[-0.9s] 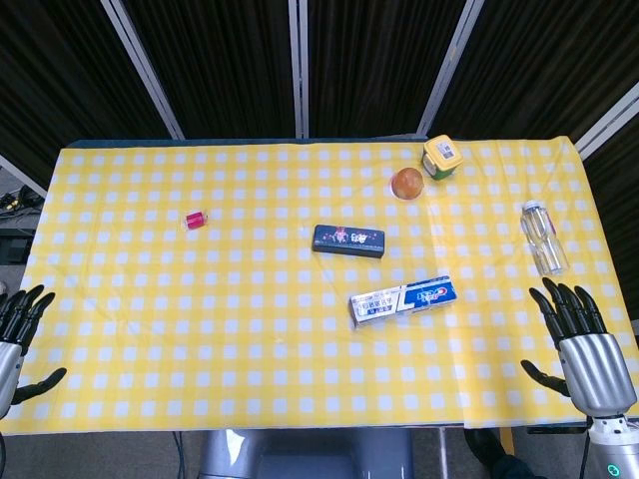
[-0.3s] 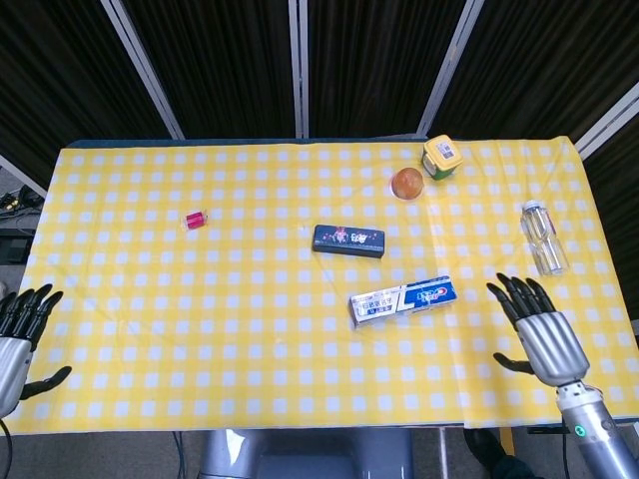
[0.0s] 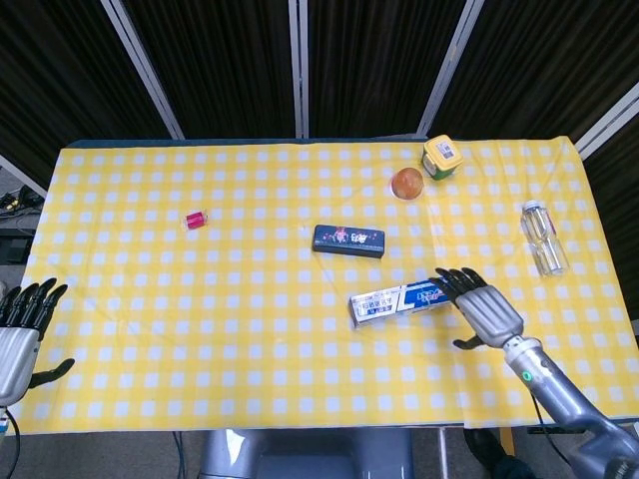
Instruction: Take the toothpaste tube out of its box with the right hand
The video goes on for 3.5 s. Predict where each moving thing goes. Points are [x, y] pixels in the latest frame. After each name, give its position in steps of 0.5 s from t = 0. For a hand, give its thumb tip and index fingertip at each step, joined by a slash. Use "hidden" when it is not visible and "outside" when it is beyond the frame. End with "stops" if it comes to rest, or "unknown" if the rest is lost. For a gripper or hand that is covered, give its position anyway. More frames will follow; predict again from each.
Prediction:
blue and white toothpaste box: [402, 301] [402, 301] [404, 298] [423, 269] [440, 234] [444, 223] [448, 248] [422, 295]
toothpaste tube: hidden hidden hidden hidden hidden [340, 287] [321, 262] [321, 262]
right robot hand: [454, 342]/[429, 278] [407, 322]/[382, 272] [404, 309]/[391, 278] [420, 287]/[402, 257] [431, 266]/[400, 249] [443, 251]/[397, 249] [435, 277]/[410, 255] [415, 313]/[395, 287]

